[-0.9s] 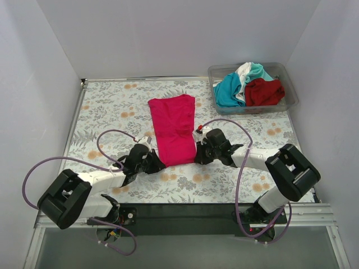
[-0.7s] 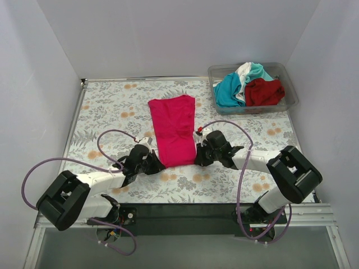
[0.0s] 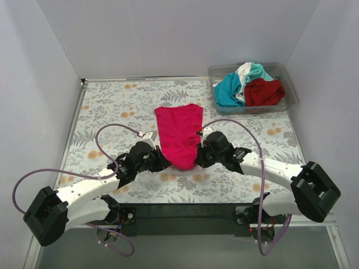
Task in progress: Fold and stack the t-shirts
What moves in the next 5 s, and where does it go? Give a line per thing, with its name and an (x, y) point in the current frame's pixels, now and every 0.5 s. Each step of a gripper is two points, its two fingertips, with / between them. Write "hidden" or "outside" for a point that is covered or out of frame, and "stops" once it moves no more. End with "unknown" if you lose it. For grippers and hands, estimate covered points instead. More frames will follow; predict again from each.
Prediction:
magenta t-shirt: (179, 134) (178, 128) (179, 126) (179, 124) (179, 123) (180, 123) (180, 122) (181, 122) (186, 122) (190, 122) (167, 115)
robot's left gripper: (169, 163)/(171, 163) (163, 137)/(165, 137) (164, 120)/(165, 119) (163, 115)/(164, 114) (152, 108)/(167, 103) (150, 120)/(165, 115) (153, 131)/(168, 124) (159, 126)/(172, 120) (172, 126)/(180, 122) (177, 127)/(178, 126) (154, 118)/(156, 117)
robot's right gripper: (195, 161)/(196, 160) (191, 131)/(192, 130) (190, 117)/(191, 117) (189, 110)/(191, 109) (187, 108)/(198, 105) (188, 114)/(200, 110) (194, 134)/(205, 130) (198, 137)/(210, 132) (199, 138)/(211, 134) stops

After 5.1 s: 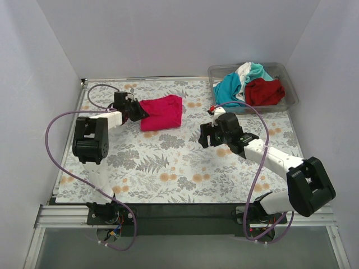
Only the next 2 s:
magenta t-shirt: (162, 113) (140, 109) (118, 104) (108, 101) (104, 98)
robot's left gripper: (147, 116)/(148, 115) (119, 113)/(120, 112) (101, 111)/(102, 110) (91, 106)/(92, 106) (89, 103)/(91, 102)
robot's right gripper: (199, 140)/(212, 136) (195, 139)/(207, 134) (192, 137)/(203, 131) stops

